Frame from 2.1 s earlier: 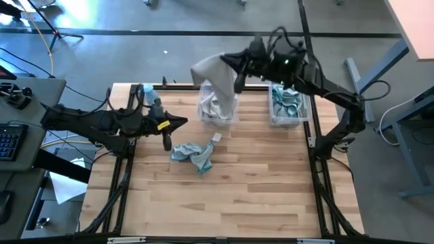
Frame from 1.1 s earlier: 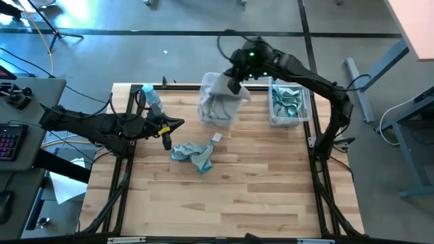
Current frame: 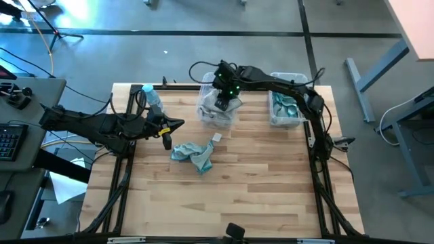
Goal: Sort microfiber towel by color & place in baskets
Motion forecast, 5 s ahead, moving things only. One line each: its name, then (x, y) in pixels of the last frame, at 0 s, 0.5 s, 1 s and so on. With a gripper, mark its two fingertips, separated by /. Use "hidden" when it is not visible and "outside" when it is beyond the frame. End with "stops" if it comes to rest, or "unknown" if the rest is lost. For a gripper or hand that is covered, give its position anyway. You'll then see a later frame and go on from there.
blue microfiber towel: (194, 155) (194, 155) (194, 155) (194, 155) (196, 155) (210, 150) (233, 142) (255, 144) (242, 141) (254, 143) (256, 142)
robot's left gripper: (184, 121)/(184, 121) (182, 125)/(182, 125) (186, 130)/(188, 134) (191, 144)/(191, 150) (191, 151)/(191, 151) (206, 139)/(206, 139) (226, 133)/(226, 133) (253, 133)/(253, 133) (263, 127)/(263, 127) (264, 130)/(264, 130) (265, 127)/(266, 130)
robot's right gripper: (219, 101)/(221, 96) (230, 97)/(232, 93) (237, 125)/(238, 124) (247, 155)/(247, 155) (251, 170)/(251, 170) (262, 163)/(262, 163) (264, 146)/(264, 146) (262, 139)/(263, 136) (251, 141)/(254, 128) (250, 134)/(251, 129) (253, 132)/(253, 131)

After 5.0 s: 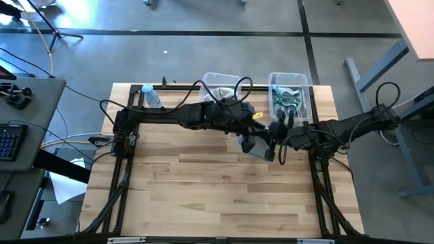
blue microfiber towel: (256, 142) (261, 130) (272, 102) (288, 79) (288, 88) (288, 97) (288, 102) stops
robot's left gripper: (265, 127)/(266, 130) (244, 119)/(244, 123) (217, 117)/(217, 117) (193, 114)/(193, 114) (183, 108)/(183, 108) (182, 107)/(182, 107) (183, 107)/(183, 107) (183, 107)/(183, 107) (183, 107)/(183, 107) (182, 107)/(182, 107) (184, 104)/(184, 104)
robot's right gripper: (253, 132)/(253, 131) (261, 121)/(262, 121) (273, 88)/(273, 88) (296, 62)/(296, 62) (299, 75)/(299, 75) (298, 68)/(298, 68) (292, 80)/(292, 80) (287, 93)/(287, 93) (283, 90)/(287, 89) (286, 84)/(293, 83) (263, 96)/(264, 96)

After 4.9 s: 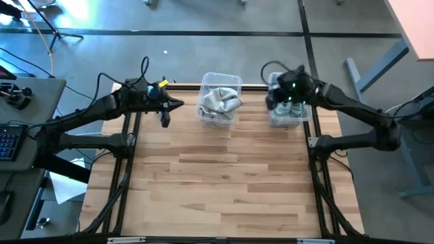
robot's left gripper: (183, 103)/(183, 103) (186, 109)/(186, 109) (189, 123)/(189, 123) (178, 133)/(178, 133) (170, 135)/(170, 135) (169, 137)/(169, 137) (172, 139)/(172, 139) stops
robot's right gripper: (269, 91)/(270, 91) (261, 112)/(261, 112) (248, 134)/(248, 134) (249, 144)/(249, 144) (249, 144)/(249, 144) (249, 144)/(249, 144) (249, 145)/(249, 145) (247, 146)/(247, 146) (260, 148)/(260, 148) (270, 149)/(270, 149) (274, 145)/(274, 145)

